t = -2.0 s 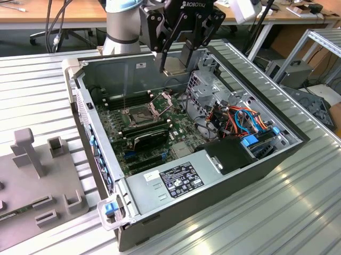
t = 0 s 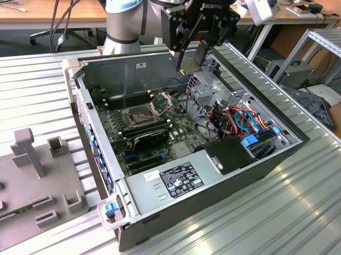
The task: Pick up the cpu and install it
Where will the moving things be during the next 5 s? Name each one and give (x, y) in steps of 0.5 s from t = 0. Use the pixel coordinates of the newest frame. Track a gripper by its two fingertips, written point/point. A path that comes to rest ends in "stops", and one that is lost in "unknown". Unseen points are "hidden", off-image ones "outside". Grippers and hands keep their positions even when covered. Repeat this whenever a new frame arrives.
square silver CPU: (189, 65) (192, 65) (195, 65) (196, 66) (196, 67) (196, 68) (197, 68) (197, 69) (197, 70) stops
gripper: (195, 65)/(176, 69) (198, 65)/(179, 68) (202, 65)/(183, 68) (202, 66)/(183, 69) (201, 66)/(183, 70) (201, 67)/(183, 70) (202, 68)/(183, 71) (202, 69)/(184, 72) stops

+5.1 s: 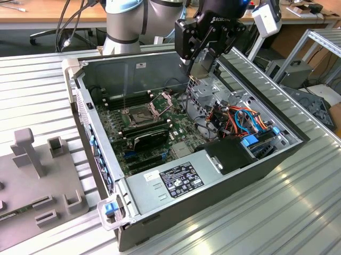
square silver CPU: (199, 72) (199, 72) (199, 73) (200, 74) (201, 75) (201, 76) (202, 77) (202, 78) stops
gripper: (203, 71)/(186, 74) (204, 72)/(186, 75) (204, 72)/(187, 76) (204, 73)/(187, 76) (205, 74)/(188, 77) (206, 75)/(189, 78) (206, 76)/(189, 79) (207, 76)/(190, 80) stops

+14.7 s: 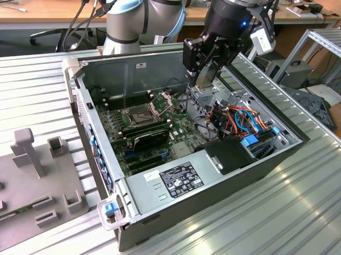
gripper: (207, 80)/(192, 84) (207, 81)/(191, 84) (207, 81)/(191, 84) (206, 82)/(191, 85) (206, 82)/(191, 85) (206, 83)/(190, 86) (205, 83)/(190, 86) (205, 83)/(190, 87) (204, 84)/(189, 87) stops

